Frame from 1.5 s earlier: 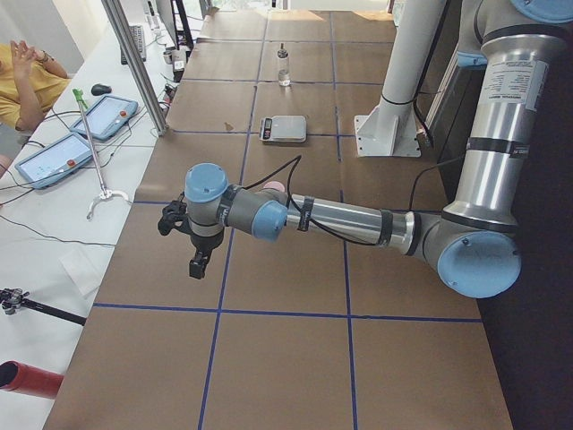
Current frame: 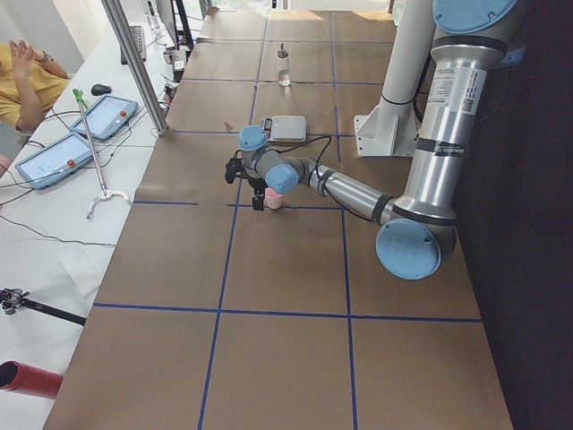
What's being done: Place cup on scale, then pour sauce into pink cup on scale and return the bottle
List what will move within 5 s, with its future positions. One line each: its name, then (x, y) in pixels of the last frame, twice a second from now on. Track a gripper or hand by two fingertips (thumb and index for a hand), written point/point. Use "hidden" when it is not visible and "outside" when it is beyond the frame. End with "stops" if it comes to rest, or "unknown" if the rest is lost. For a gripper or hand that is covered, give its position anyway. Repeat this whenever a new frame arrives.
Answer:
pink cup: (274, 195) (273, 187) (271, 178) (272, 160) (276, 116) (278, 110) (279, 109) (281, 112) (284, 116) stops
robot's left gripper: (261, 209)/(266, 189) (270, 209)/(275, 190) (273, 203)/(274, 199) (267, 162)/(267, 162) (278, 118)/(278, 117) (282, 113)/(282, 113) (282, 115)/(282, 115) (282, 120)/(282, 120) (286, 121)/(286, 120) (289, 122)/(288, 117) (281, 111)/(278, 95)
robot's right gripper: (275, 7)/(275, 2) (275, 7)/(275, 2) (275, 7)/(275, 2) (275, 8)/(274, 4) (275, 15)/(272, 12) (283, 28)/(281, 26) (302, 45)/(299, 40) (306, 55)/(304, 48) (306, 59)/(304, 52) (305, 61)/(303, 54) (301, 66)/(299, 58)

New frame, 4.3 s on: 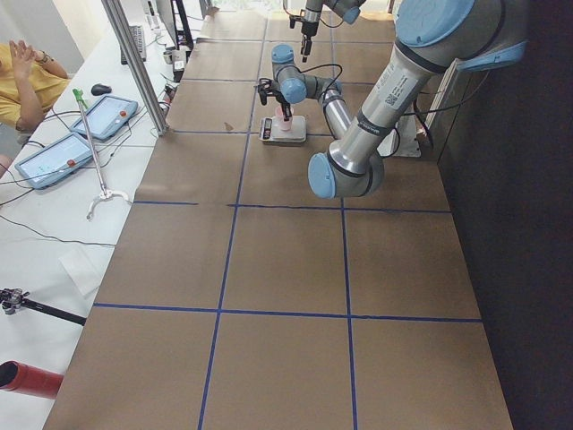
robot's left gripper: (288, 121)/(288, 120) (288, 116)/(286, 105) (269, 112)/(267, 95) (243, 132)/(246, 115) (234, 171)/(245, 155) (225, 183)/(239, 168) (220, 182)/(233, 167) (216, 182)/(230, 166) stops
robot's right gripper: (305, 60)/(304, 53) (303, 64)/(301, 56) (298, 67)/(297, 58) (295, 69)/(294, 60) (291, 69)/(292, 59) (289, 67)/(289, 58) (289, 71)/(290, 60) (289, 73)/(289, 63) (287, 73)/(287, 62) stops

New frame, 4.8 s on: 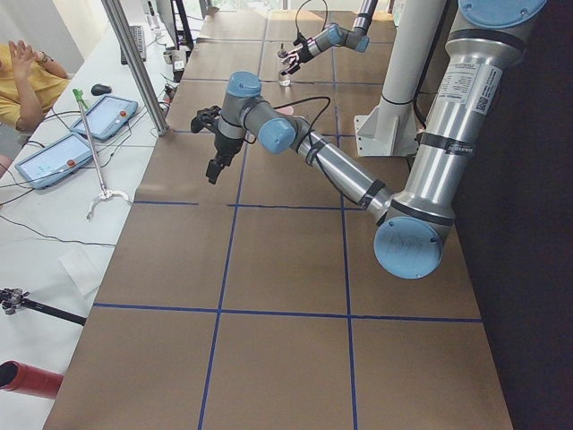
clear glass sauce bottle: (283, 67) (283, 67) (283, 67) (280, 67) (278, 67) (277, 69) (277, 71) (279, 74) (282, 77) (284, 79) (284, 81)
hand on the left: (11, 43)/(21, 41) (7, 46)/(15, 43) (4, 50)/(9, 44) (4, 54)/(6, 48) (5, 58)/(4, 52) (8, 59)/(9, 55) (13, 58)/(21, 57) (15, 57)/(24, 58) (16, 57)/(26, 59) (18, 58)/(29, 61) (20, 59)/(31, 63)
hand on the right: (26, 52)/(18, 48) (19, 49)/(11, 43) (12, 46)/(4, 38) (10, 46)/(3, 39) (9, 47)/(1, 40) (12, 49)/(4, 43) (18, 52)/(11, 46) (21, 53)/(14, 49) (23, 55)/(16, 50) (25, 57)/(18, 52) (27, 58)/(20, 53)
robot's right gripper: (283, 73)/(284, 62) (282, 75)/(283, 65) (281, 75)/(282, 65) (278, 73)/(279, 66) (275, 71)/(275, 64) (271, 76)/(270, 66) (271, 78)/(270, 66) (277, 86)/(275, 72) (281, 86)/(278, 72) (282, 85)/(278, 72) (280, 81)/(276, 69)

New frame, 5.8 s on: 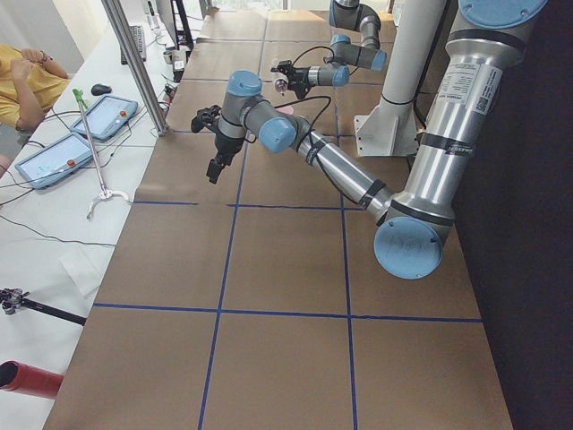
clear glass sauce bottle: (280, 82) (280, 82) (280, 82) (279, 82) (281, 80) (282, 79) (284, 75) (286, 68) (288, 65) stops
hand on the left: (20, 59)/(31, 63) (20, 59)/(31, 63) (20, 59)/(31, 63) (20, 59)/(31, 63) (20, 59)/(31, 63) (20, 59)/(31, 63) (15, 61)/(23, 60) (5, 63)/(7, 55) (1, 64)/(0, 53) stops
robot's right gripper: (277, 80)/(272, 69) (277, 78)/(271, 68) (277, 77)/(271, 67) (277, 76)/(271, 67) (276, 76)/(271, 65) (279, 81)/(276, 68) (282, 84)/(281, 70) (282, 73)/(285, 62) stops

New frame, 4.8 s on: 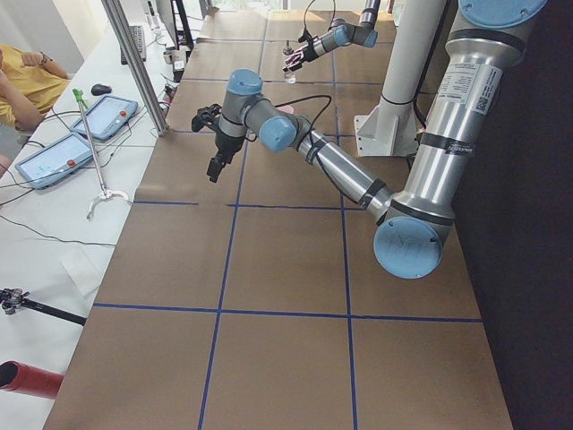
hand on the left: (1, 64)/(0, 53) (1, 64)/(0, 53) (1, 64)/(0, 53) (4, 58)/(2, 49) (4, 55)/(5, 49) (4, 54)/(8, 50) (5, 54)/(12, 52) (9, 55)/(16, 56) (13, 57)/(21, 60) (12, 85)/(19, 90) (12, 113)/(18, 120)
hand on the right: (28, 60)/(22, 57) (28, 60)/(22, 57) (27, 59)/(21, 56) (13, 51)/(6, 45) (11, 49)/(4, 43) (15, 51)/(8, 46) (18, 52)/(11, 48) (19, 54)/(13, 50) (21, 56)/(15, 53) (25, 64)/(22, 66) (29, 72)/(30, 78)
robot's left gripper: (214, 181)/(228, 164) (214, 181)/(228, 164) (214, 180)/(228, 163) (214, 179)/(228, 162) (214, 179)/(228, 162) (214, 179)/(228, 163) (214, 180)/(228, 163) (214, 180)/(228, 163) (215, 182)/(229, 165) (222, 198)/(236, 180) (218, 246)/(233, 223)
robot's right gripper: (285, 69)/(287, 62) (285, 70)/(286, 63) (285, 72)/(287, 64) (286, 73)/(288, 65) (287, 73)/(289, 63) (290, 76)/(292, 66) (299, 77)/(300, 67) (311, 75)/(312, 64) (314, 63)/(315, 52) (301, 39)/(302, 30) (291, 16)/(292, 7)

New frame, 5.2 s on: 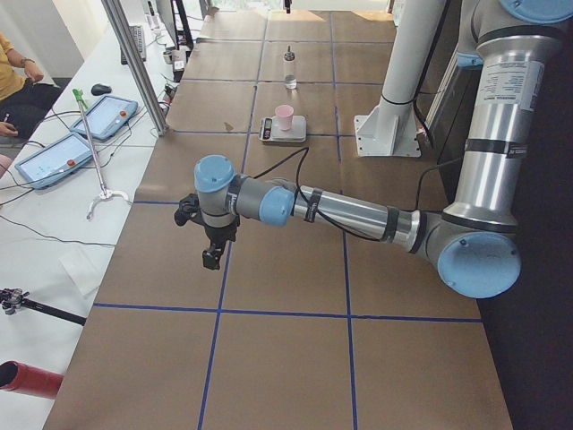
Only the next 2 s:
hand on the right: (30, 76)/(33, 83) (16, 80)/(20, 85) (7, 81)/(14, 83) (11, 76)/(19, 74) (14, 71)/(25, 64)
robot's left gripper: (217, 270)/(232, 244) (216, 288)/(231, 259) (225, 286)/(238, 258) stops

